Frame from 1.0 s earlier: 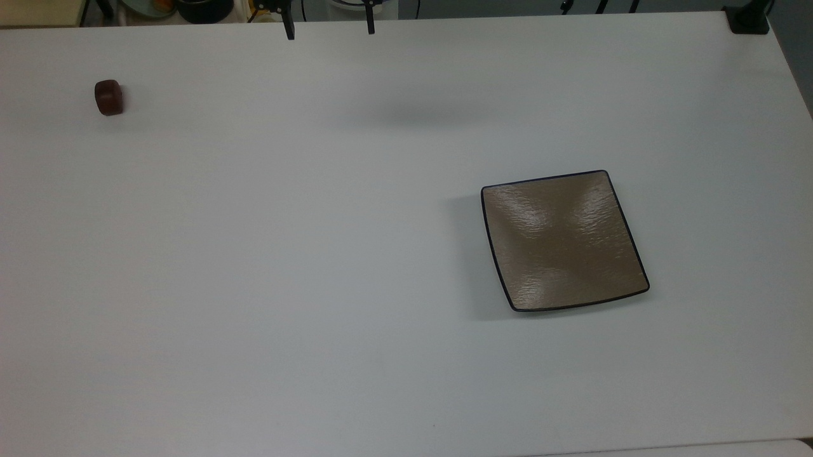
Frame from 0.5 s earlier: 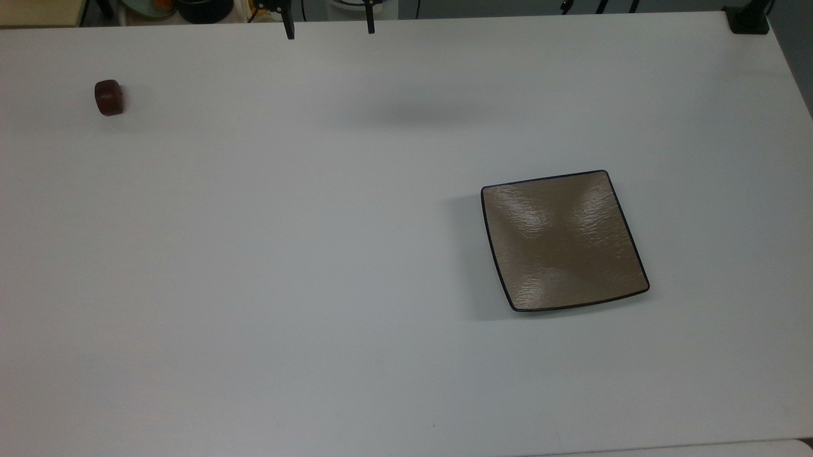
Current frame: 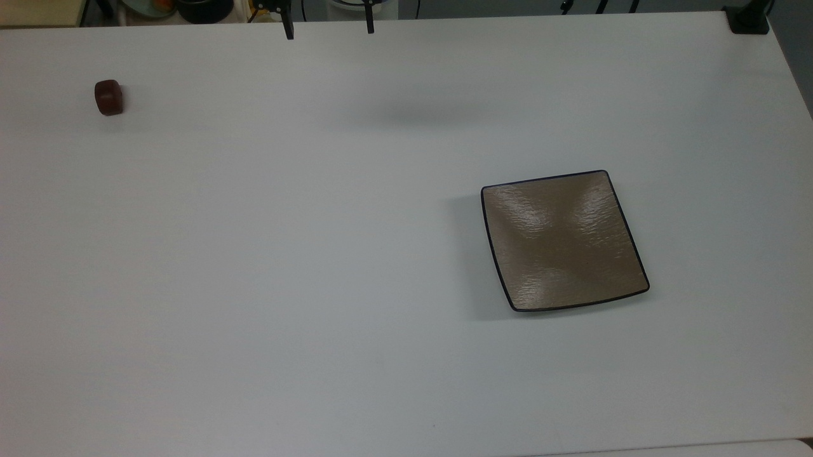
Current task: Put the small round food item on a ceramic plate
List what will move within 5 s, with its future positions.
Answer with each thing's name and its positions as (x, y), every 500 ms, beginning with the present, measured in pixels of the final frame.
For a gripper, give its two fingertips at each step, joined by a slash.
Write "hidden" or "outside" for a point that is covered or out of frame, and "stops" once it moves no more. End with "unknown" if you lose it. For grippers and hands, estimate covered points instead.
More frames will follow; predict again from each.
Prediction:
small reddish-brown food piece: (109, 98) (109, 98) (109, 98) (109, 98) (109, 98) (109, 98) (109, 98) (109, 98) (107, 98) (98, 83) (129, 42)
gripper: (296, 33)/(368, 29) (276, 23)/(345, 10) (189, 5)/(261, 0) (97, 7)/(163, 2) (73, 43)/(132, 41) (81, 86)/(136, 86) (76, 93)/(129, 92) (91, 102)/(127, 101) (106, 104)/(113, 104) (98, 86)/(106, 85) (118, 32)/(126, 31)

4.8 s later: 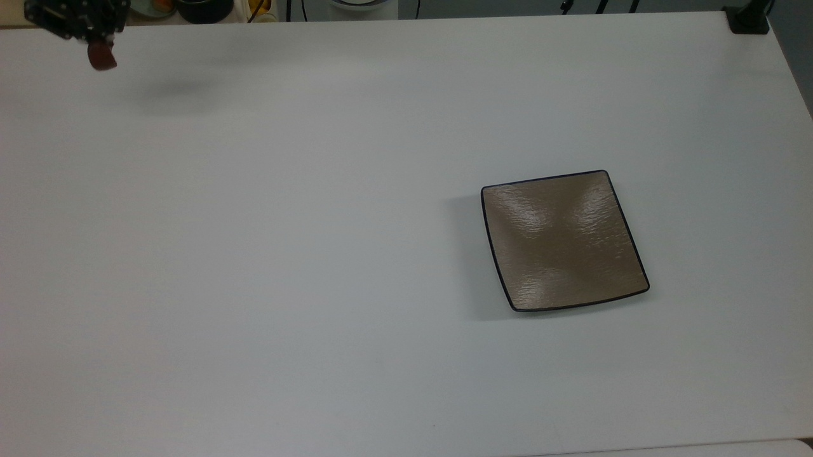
small reddish-brown food piece: (100, 52) (164, 30) (279, 50) (396, 79) (494, 149) (568, 213) (576, 234) (579, 244) stops
gripper: (102, 54)/(110, 53) (159, 25)/(167, 24) (290, 49)/(299, 47) (387, 76)/(395, 74) (488, 155)/(495, 153) (561, 222)/(568, 219) (569, 250)/(576, 246) (550, 261)/(589, 244) (555, 254)/(606, 233) (489, 147)/(553, 132) (371, 24)/(445, 21)

